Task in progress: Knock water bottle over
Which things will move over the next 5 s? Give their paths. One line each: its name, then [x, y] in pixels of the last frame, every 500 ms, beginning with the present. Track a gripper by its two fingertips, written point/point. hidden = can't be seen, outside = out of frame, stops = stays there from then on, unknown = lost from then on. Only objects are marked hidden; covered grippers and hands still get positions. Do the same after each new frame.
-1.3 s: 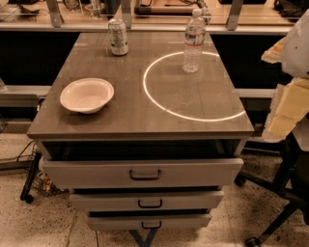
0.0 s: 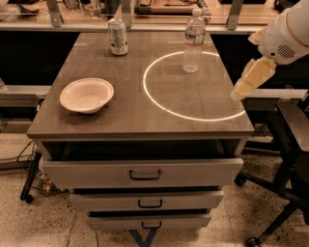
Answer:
clear plastic water bottle: [194, 41] [194, 41] [194, 41] [194, 41] [194, 41] [194, 41] [193, 41] [188, 41] [179, 49] [171, 59] [164, 66]
robot gripper with yellow fingers: [235, 96]/[250, 39] [228, 93]/[247, 38] [210, 83]/[232, 35] [187, 69]/[212, 31] [176, 57]/[198, 28] [174, 54]/[193, 28] [177, 49]/[187, 33] [178, 48]/[180, 40] [170, 58]/[172, 50] [165, 70]/[166, 61] [161, 79]/[162, 68]

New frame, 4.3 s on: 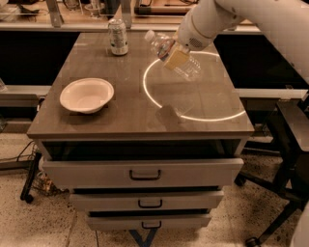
clear plastic water bottle: [174, 56] [167, 64] [160, 71] [153, 78] [149, 83] stops
robot gripper with yellow fingers: [167, 67]/[168, 58] [163, 76]/[163, 66] [159, 84]/[159, 74] [152, 91]/[151, 79] [149, 96]/[148, 83] [153, 105]/[145, 65] [155, 107]/[144, 57] [160, 100]/[146, 51] [173, 89]/[164, 42] [197, 68]/[195, 27] [234, 35]/[237, 1]

